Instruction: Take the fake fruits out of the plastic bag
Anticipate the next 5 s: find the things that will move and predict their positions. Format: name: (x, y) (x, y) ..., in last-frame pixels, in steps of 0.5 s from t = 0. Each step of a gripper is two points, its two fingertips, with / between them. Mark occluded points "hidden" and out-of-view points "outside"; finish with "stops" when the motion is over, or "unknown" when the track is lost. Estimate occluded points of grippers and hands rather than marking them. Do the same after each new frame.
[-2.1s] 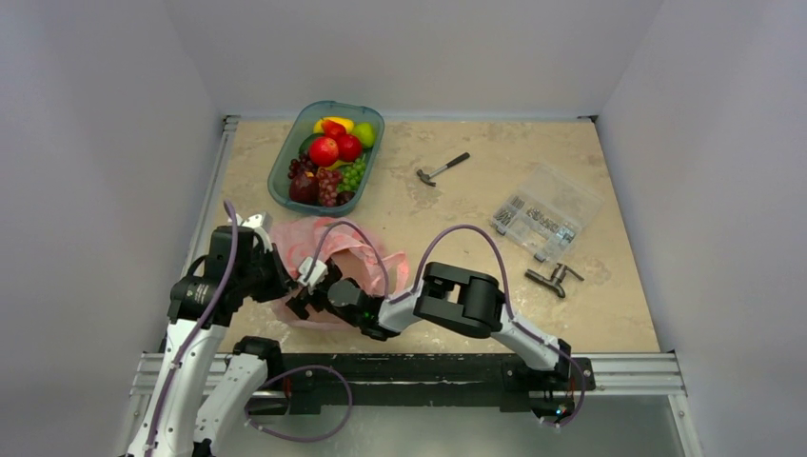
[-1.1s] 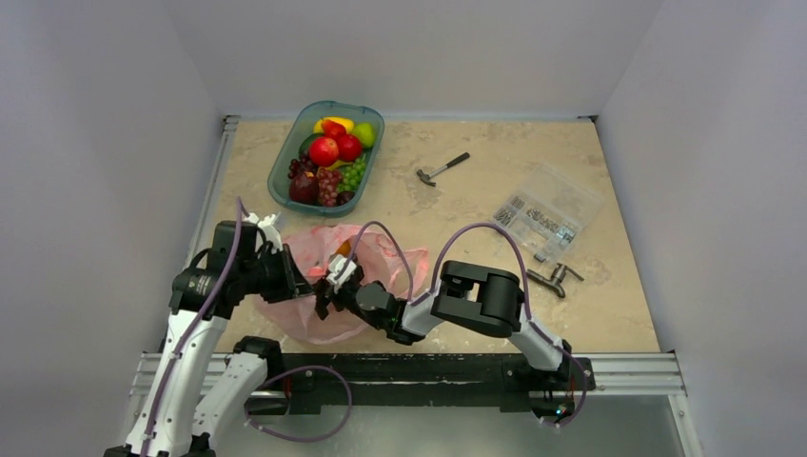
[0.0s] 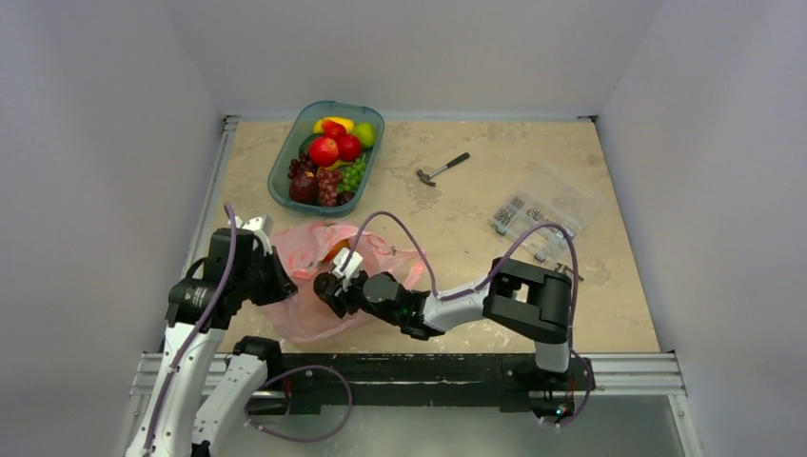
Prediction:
pink plastic bag: (340, 280) (340, 279) (340, 279) (340, 279) (340, 279) (340, 279) (340, 279) (340, 279) (340, 278) (335, 271) (331, 264)
dark round fruit: (325, 284) (324, 243) (323, 176) (336, 149) (345, 153) (345, 158) stops
robot's right gripper: (321, 294)/(333, 278) (325, 274)/(337, 253) (315, 168)/(335, 157) (323, 146)/(341, 142) (338, 151)/(354, 148) (329, 159)/(359, 153) (341, 148)/(377, 138) (367, 251)/(386, 216) (339, 294)/(340, 252) (326, 297)/(322, 264) (320, 276)/(316, 246)

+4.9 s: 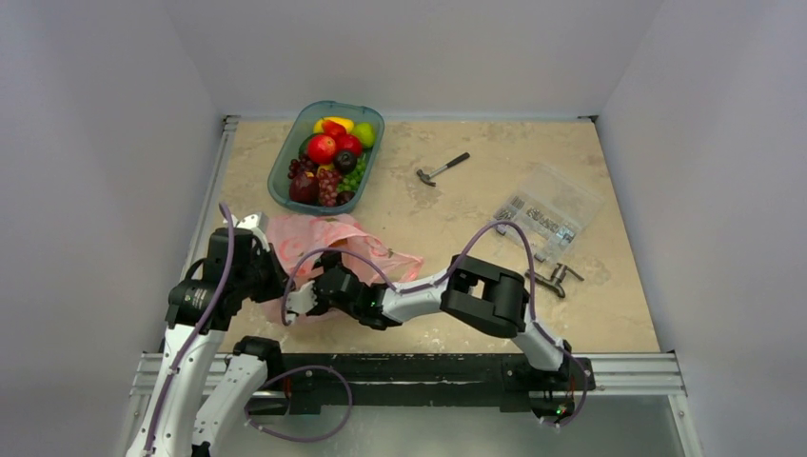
pink plastic bag: (332, 265) (324, 260) (317, 254) (318, 256) (321, 260) (323, 263) (324, 263) (327, 263) (332, 263) stops
red-orange mango: hidden hidden hidden hidden hidden hidden hidden (324, 284) (323, 264) (318, 212) (312, 168)
robot's left gripper: (293, 283)/(294, 283) (279, 265)/(281, 265) (274, 268)/(275, 267) (276, 282)/(278, 281) (273, 292)/(274, 291) (279, 291)/(280, 291) (279, 291)/(280, 290) (282, 287)/(283, 287) (283, 285)/(284, 285) stops
robot's right gripper: (321, 280)/(317, 250) (317, 259)/(317, 229) (322, 238)/(323, 223) (334, 259)/(338, 229) (318, 256)/(325, 231) (319, 252)/(326, 225) (318, 239)/(321, 224) (322, 269)/(323, 252) (323, 295)/(321, 276) (310, 193)/(318, 175) (301, 162)/(313, 151)

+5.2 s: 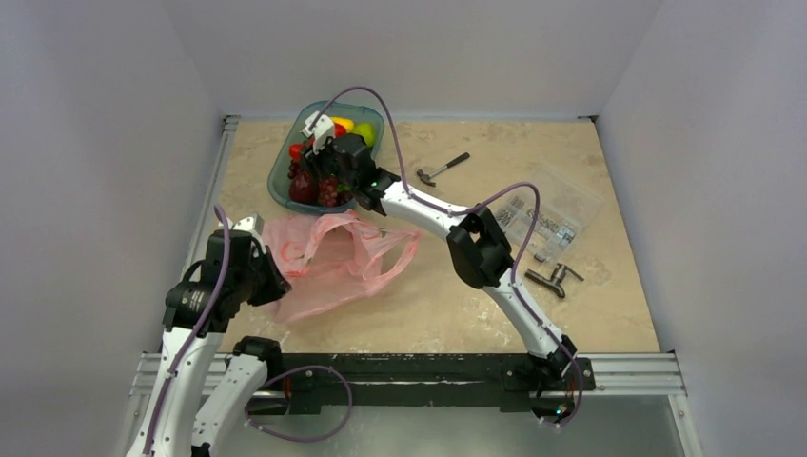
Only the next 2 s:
pink plastic bag: (334, 264) (334, 264) (334, 265) (318, 272) (315, 276)
robot's left gripper: (289, 286)/(290, 285) (289, 286)/(290, 285) (283, 288)/(296, 284) (241, 264)/(284, 251) (210, 249)/(258, 235)
robot's right gripper: (300, 160)/(312, 150) (297, 162)/(321, 140) (314, 163)/(342, 136) (398, 172)/(440, 156) (501, 161)/(553, 159)

